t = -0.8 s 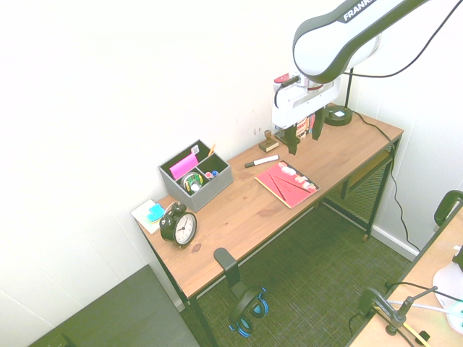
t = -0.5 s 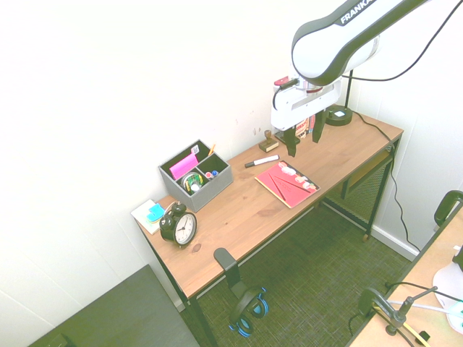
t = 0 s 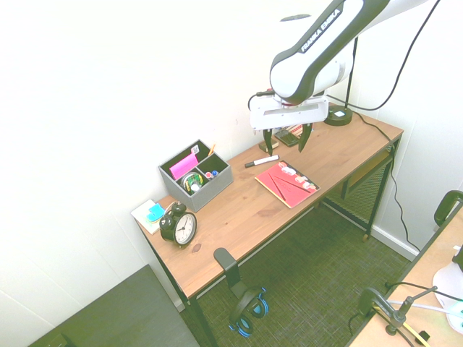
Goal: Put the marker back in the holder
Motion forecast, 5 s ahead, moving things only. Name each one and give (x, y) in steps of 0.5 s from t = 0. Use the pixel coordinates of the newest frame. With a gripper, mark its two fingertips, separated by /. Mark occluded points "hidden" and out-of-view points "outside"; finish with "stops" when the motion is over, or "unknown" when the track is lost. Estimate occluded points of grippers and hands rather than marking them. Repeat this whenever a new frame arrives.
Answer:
white marker with black cap: (262, 161) (262, 161) (262, 161) (262, 161) (261, 161) (259, 161) (256, 166) (242, 160) (209, 134) (200, 153) (203, 159)
robot gripper: (271, 155)/(300, 152) (254, 156)/(280, 158) (241, 161)/(264, 167) (236, 163)/(258, 169) (239, 163)/(256, 168) (247, 166)/(255, 167) (248, 172)/(252, 173) (235, 165)/(239, 167) (200, 138)/(205, 140) (190, 156)/(193, 159) (192, 161)/(196, 164)

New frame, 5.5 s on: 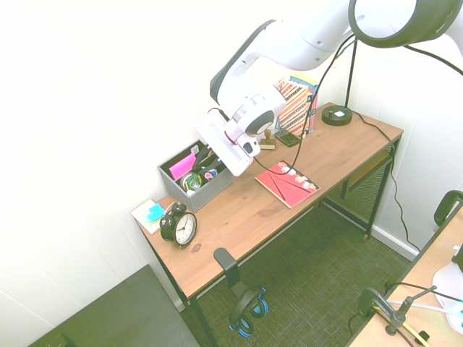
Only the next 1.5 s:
robot gripper: (195, 167)/(199, 171) (193, 158)/(212, 168) (209, 154)/(237, 161) (237, 155)/(266, 150)

